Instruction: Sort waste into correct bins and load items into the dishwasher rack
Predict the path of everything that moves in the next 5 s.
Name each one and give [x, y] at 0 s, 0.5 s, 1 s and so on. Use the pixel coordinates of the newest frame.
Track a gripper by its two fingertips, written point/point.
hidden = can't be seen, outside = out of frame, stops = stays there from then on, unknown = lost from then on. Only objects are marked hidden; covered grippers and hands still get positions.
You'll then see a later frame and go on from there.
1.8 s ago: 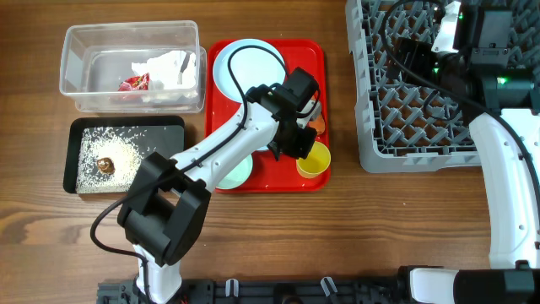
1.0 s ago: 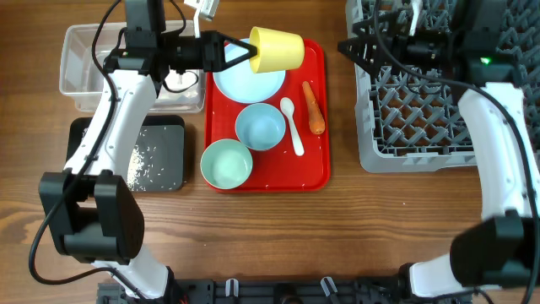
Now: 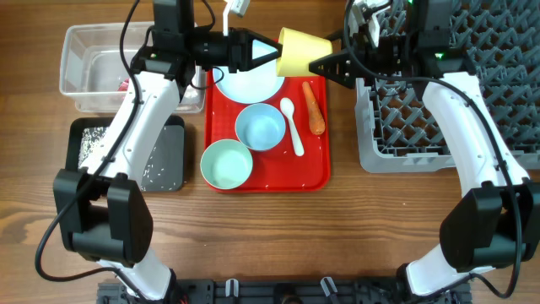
yellow cup: [304, 53] [363, 77] [423, 100] [445, 121] [443, 133] stops
light blue bowl: [260, 127] [260, 127] [260, 127] [260, 127] [260, 127] [260, 127] [256, 124] [248, 120] stops
robot's left gripper: [285, 50]/[285, 51] [279, 46]/[289, 53] [233, 56]/[266, 49] [232, 56]/[265, 49] [232, 56]/[265, 49] [237, 55]/[270, 50] [296, 115]/[325, 118] [310, 111]/[316, 111] [298, 103]/[315, 107] [309, 104]/[316, 106] [289, 91]/[298, 93]
robot's right gripper: [309, 66]/[308, 52] [352, 43]/[356, 39] [428, 89]/[458, 99] [441, 118]/[470, 130] [429, 113]/[471, 131] [393, 64]/[434, 75] [418, 67]/[459, 83] stops

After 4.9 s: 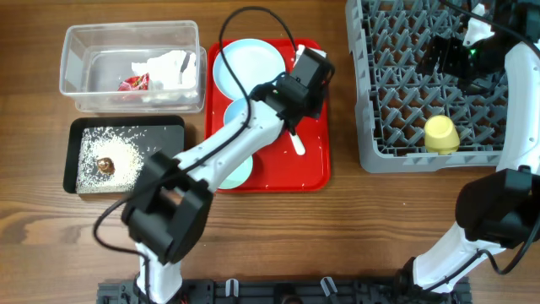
light blue plate: [249, 70] [249, 70] [249, 70] [249, 70] [249, 70] [249, 70] [249, 70] [249, 70] [249, 70] [258, 62] [306, 22]
robot's left gripper: [301, 90]/[310, 92] [201, 110]/[210, 109] [151, 160]/[158, 154] [136, 145]/[159, 125] [180, 92]/[218, 83] [211, 92]/[252, 89] [240, 143]/[274, 143] [217, 143]/[241, 135] [172, 134]/[202, 113] [169, 139]/[206, 114] [169, 139]/[206, 114]
robot's right gripper: [417, 70]/[458, 85] [417, 70]/[458, 86] [417, 70]/[458, 86] [417, 70]/[458, 86] [417, 70]/[458, 86] [417, 70]/[457, 86] [389, 63]/[430, 75] [337, 56]/[377, 58] [271, 63]/[293, 66] [284, 75]/[284, 75] [318, 38]/[319, 38]

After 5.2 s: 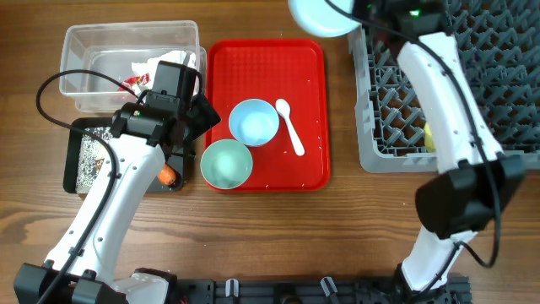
light blue plate: [325, 6] [389, 13] [453, 21] [493, 28] [489, 35] [495, 26] [506, 14] [487, 33] [476, 42] stops
robot's right gripper: outside outside [527, 6]/[530, 5] [473, 18]/[505, 16] [517, 51]/[531, 67] [519, 58]/[519, 58] outside outside [467, 14]/[519, 3] [281, 71]/[303, 70] [272, 112]/[273, 111]

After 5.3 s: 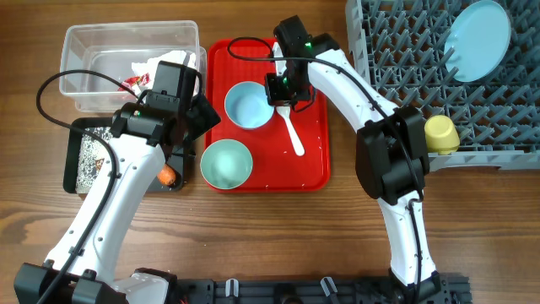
light blue bowl: [249, 105] hidden [467, 3] [458, 13] [439, 24] [419, 43] [419, 43] [419, 43] hidden hidden [419, 43]
mint green bowl: [226, 164] [226, 164] [226, 164] [226, 164] [226, 164] [226, 164] [226, 164] [232, 143] [339, 99] [454, 57] [459, 72]
robot's right gripper: [273, 103]/[274, 103] outside outside outside [441, 15]/[444, 14] [381, 24]/[414, 7] [245, 143]/[265, 142] [254, 145]/[255, 146] [373, 48]/[373, 48] [465, 53]/[466, 53] [472, 67]/[472, 67]

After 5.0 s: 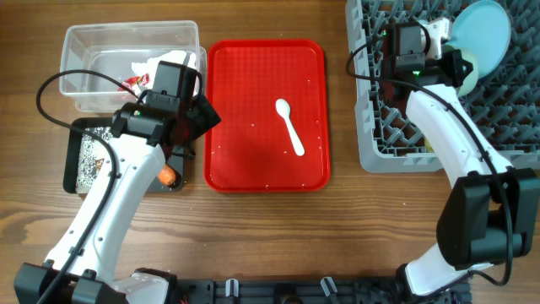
mint green bowl: [461, 72] [436, 78] [429, 80] stops
white spoon: [289, 126] [289, 126] [289, 126] [289, 126] [289, 123] [306, 119] [285, 111] [292, 112] [298, 113] [338, 87] hidden
robot's right gripper: [471, 67]/[472, 66] [442, 70]/[443, 70] [388, 58]/[422, 46] [270, 127]/[296, 108] [281, 121]/[285, 118] [302, 114]/[303, 113] [292, 87]/[312, 79] [277, 110]/[293, 101] [288, 116]/[290, 115] [334, 76]/[337, 74] [379, 79]/[412, 76]

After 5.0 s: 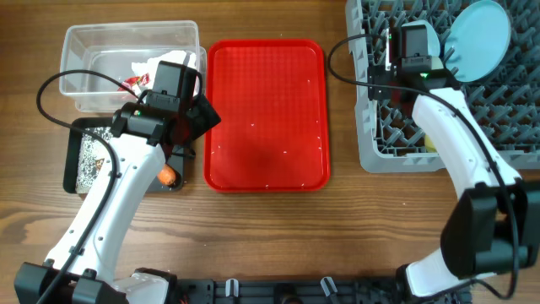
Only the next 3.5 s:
robot's left gripper: [169, 140]/[206, 115] [169, 140]/[206, 115] [169, 140]/[206, 115] [169, 140]/[206, 115] [170, 101]/[212, 88] [132, 147]/[174, 141] [133, 164]/[175, 158] [133, 164]/[175, 158]
robot's right gripper: [379, 79]/[412, 76] [459, 105]/[537, 107] [389, 154]/[435, 154] stops

